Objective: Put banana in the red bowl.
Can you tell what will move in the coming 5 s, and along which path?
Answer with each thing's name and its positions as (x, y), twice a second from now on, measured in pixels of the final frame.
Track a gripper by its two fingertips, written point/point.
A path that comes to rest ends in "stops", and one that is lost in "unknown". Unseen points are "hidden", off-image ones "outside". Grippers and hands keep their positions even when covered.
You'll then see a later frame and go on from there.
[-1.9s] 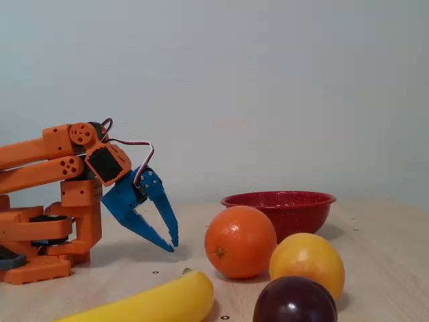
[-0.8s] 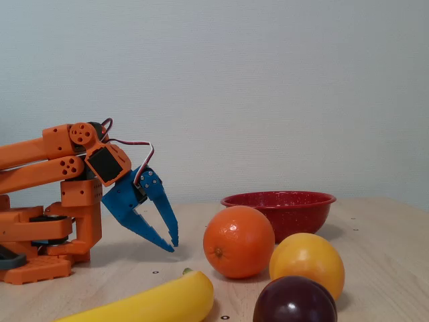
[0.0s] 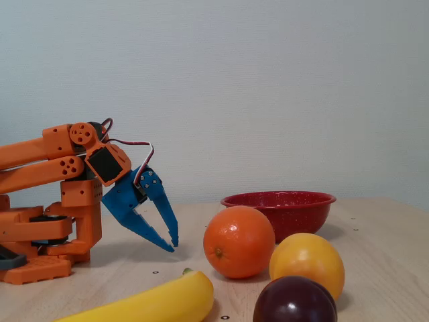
gripper: (166, 265)/(166, 265) (166, 265)/(166, 265) (166, 259)/(166, 259) (180, 228)/(180, 228) (169, 223)/(169, 223) (166, 220)/(174, 219) (134, 262)/(168, 268) (139, 288)/(193, 289) (112, 277)/(187, 290) (119, 296)/(198, 307) (110, 316)/outside

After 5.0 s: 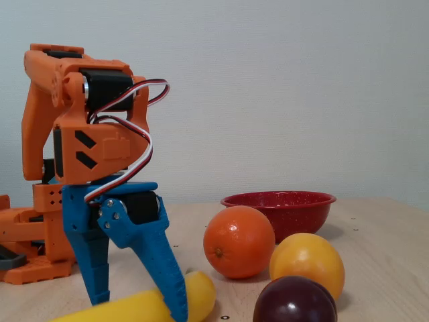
yellow banana: (139, 307) (133, 306) (132, 306) (128, 305) (125, 305) (122, 305) (117, 291) (102, 263) (168, 213) (234, 163) (265, 152)
gripper: (110, 316)/outside outside outside outside outside outside (131, 314)/outside (135, 276)/(168, 280) (200, 218)/(238, 213) (238, 177)/(270, 167) (268, 169)/(290, 158)

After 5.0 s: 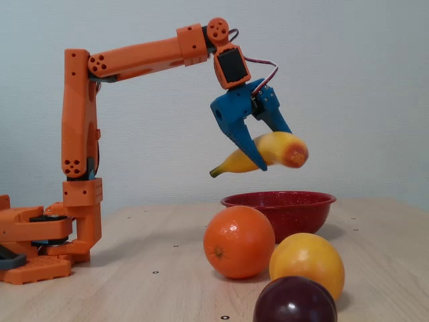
yellow banana: (265, 152) (258, 154) (257, 172) (260, 183) (263, 189) (266, 193) (266, 194) (267, 195) (266, 194) (261, 191) (257, 187)
gripper: (268, 169)/(290, 158) (261, 169)/(278, 158) (255, 191)/(270, 183) (258, 199)/(271, 191) (262, 198)/(280, 186) (280, 189)/(298, 174) (288, 177)/(288, 177) (286, 149)/(286, 149) (253, 146)/(253, 146) (218, 163)/(218, 163) (193, 185)/(193, 185)

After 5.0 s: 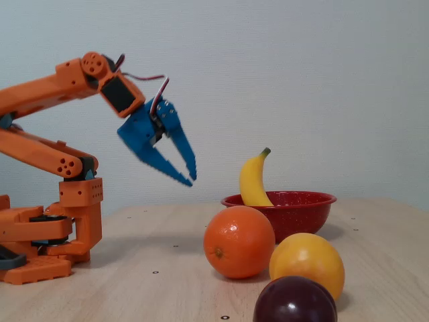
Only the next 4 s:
yellow banana: (257, 187) (257, 188) (257, 188) (261, 192) stops
gripper: (193, 185)/(193, 185) (180, 227)/(180, 227) (176, 245)/(176, 245) (175, 252)/(175, 252) (171, 260)/(171, 260) stops

